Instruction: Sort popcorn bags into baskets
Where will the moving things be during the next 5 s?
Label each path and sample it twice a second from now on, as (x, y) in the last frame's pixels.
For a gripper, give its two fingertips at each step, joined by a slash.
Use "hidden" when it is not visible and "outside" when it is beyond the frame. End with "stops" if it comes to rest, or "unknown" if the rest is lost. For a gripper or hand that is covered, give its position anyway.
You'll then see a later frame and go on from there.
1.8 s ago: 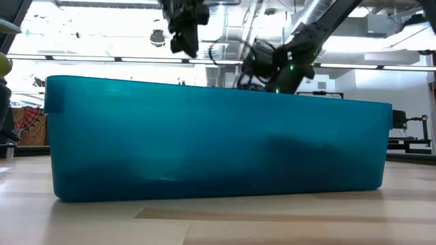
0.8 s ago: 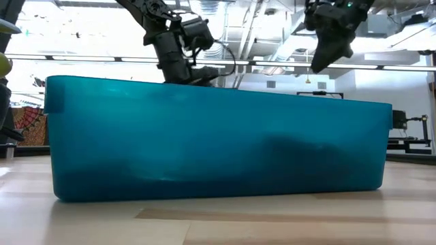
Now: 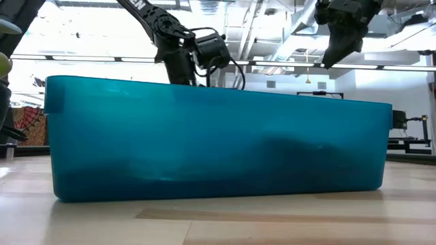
red popcorn bag: hidden hidden hidden hidden (228, 102) (205, 90) (181, 77) hidden hidden hidden hidden
robot's left gripper: (198, 140)/(222, 134) (200, 155)/(225, 145) (206, 157)/(213, 153) (224, 141)/(224, 141) (222, 95)/(222, 95) (173, 53)/(173, 53) (150, 76)/(150, 76) (149, 84)/(158, 78) (150, 64)/(170, 50) (155, 75)/(169, 68) (182, 96)/(189, 93)
robot's right gripper: (322, 63)/(325, 67) (324, 61)/(326, 65) (320, 59)/(323, 63) (319, 59)/(322, 62) (319, 59)/(322, 62) (320, 57)/(322, 61) (320, 56)/(322, 60) (321, 56)/(322, 60) (319, 55)/(320, 59) (294, 47)/(295, 51) (285, 68)/(286, 71)

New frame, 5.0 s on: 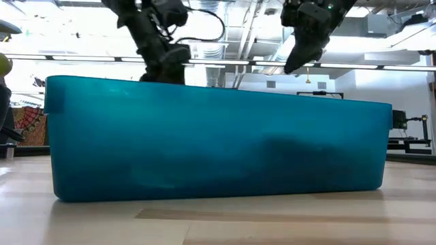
succulent in black pot: (3, 82) (3, 82) (11, 82) (16, 82) (15, 83) (15, 83) (15, 83) (15, 83) (15, 83) hidden hidden
robot's left gripper: (182, 96)/(189, 93) (172, 108)/(183, 105) (169, 126)/(183, 122) (176, 116)/(189, 109) (167, 111)/(181, 105) (160, 99)/(173, 92) (157, 98)/(170, 93) (175, 116)/(177, 116) (179, 125)/(179, 125) (184, 139)/(184, 139) (188, 140)/(188, 140)
robot's right gripper: (285, 68)/(286, 71) (265, 82)/(268, 85) (250, 106)/(253, 109) (237, 103)/(241, 106) (218, 111)/(221, 113) (192, 116)/(193, 116) (202, 107)/(202, 107) (255, 44)/(255, 44) (298, 21)/(298, 21) (313, 20)/(313, 21) (314, 24)/(314, 24)

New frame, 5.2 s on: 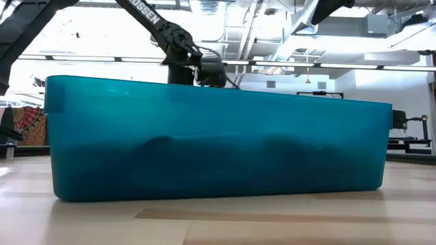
robot's left gripper: (182, 141)/(182, 141) (178, 112)/(178, 112) (153, 95)/(153, 95) (113, 136)/(113, 136) (156, 134)/(156, 134) (130, 101)/(137, 99) (121, 146)/(144, 136) (129, 151)/(148, 140) (140, 150)/(140, 150) (159, 111)/(159, 111) (176, 58)/(176, 58)
robot's right gripper: (314, 23)/(314, 24) (314, 23)/(314, 24) (312, 22)/(313, 23) (310, 19)/(310, 20) (302, 11)/(302, 12) (262, 40)/(263, 41) (219, 100)/(219, 100) (195, 134)/(196, 134) (197, 129)/(198, 130) (222, 46)/(222, 47) (266, 9)/(266, 11)

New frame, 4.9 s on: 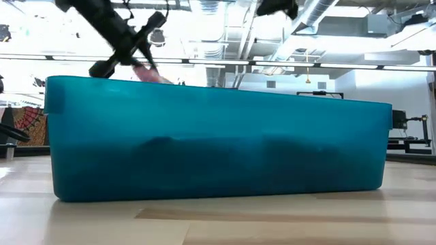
red popcorn bag: (170, 94) (183, 50) (199, 46) (178, 49) (146, 77) (127, 98) (125, 100) (125, 101) (127, 102) (127, 102) hidden
robot's left gripper: (169, 71)/(169, 71) (187, 35)/(187, 35) (198, 41)/(198, 41) (173, 38)/(173, 38) (159, 56)/(169, 45) (151, 41)/(175, 16) (102, 48)/(112, 41) (102, 41)/(103, 40) (102, 41)/(102, 41) (113, 39)/(113, 38) (114, 39)/(114, 39)
robot's right gripper: (259, 13)/(259, 13) outside outside outside outside outside/(284, 1) (226, 2)/(226, 2) (142, 7)/(142, 7) (160, 95)/(160, 96) (171, 60)/(171, 60) (162, 80)/(162, 80)

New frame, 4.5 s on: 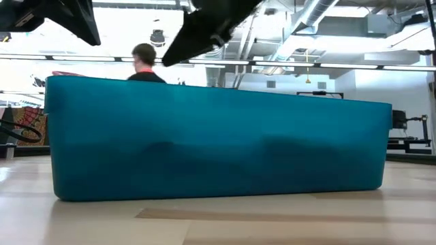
robot's left gripper: (113, 39)/(113, 38) (114, 39)/(114, 39) (117, 40)/(117, 40) (134, 41)/(138, 39) (188, 81)/(201, 70) (211, 128)/(220, 120) (206, 156)/(209, 155) (195, 162)/(195, 162) (216, 130)/(216, 130) (223, 107)/(223, 107) (237, 60)/(237, 60)
robot's right gripper: (171, 60)/(171, 60) (162, 80)/(162, 80) (167, 108)/(167, 107) (200, 41)/(200, 42) (258, 41)/(258, 42) (280, 76)/(279, 77) (277, 83)/(276, 84) (276, 82)/(276, 82) (283, 52)/(283, 53) (293, 44)/(293, 45) (305, 41)/(305, 41)

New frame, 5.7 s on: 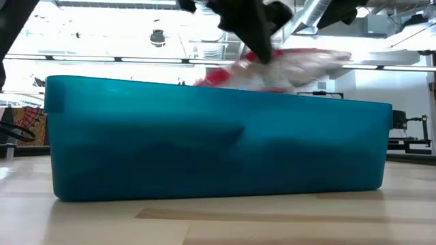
red popcorn bag: (272, 75) (282, 116) hidden hidden hidden hidden hidden hidden hidden hidden hidden
robot's left gripper: (274, 52)/(274, 52) (278, 72)/(275, 72) (268, 54)/(269, 52) (208, 35)/(212, 33) (191, 36)/(191, 36) (182, 40)/(182, 40) (180, 41)/(181, 41) (180, 41)/(180, 41) (181, 41)/(181, 41) (167, 44)/(169, 42) (163, 43)/(164, 36)
robot's right gripper: (319, 26)/(319, 27) (325, 29)/(324, 30) (324, 31)/(324, 33) (269, 52)/(269, 52) (197, 92)/(197, 92) (181, 129)/(181, 129) (189, 136)/(189, 136) (191, 147)/(191, 147) (185, 156)/(185, 156) (210, 93)/(210, 94) (284, 8)/(283, 9)

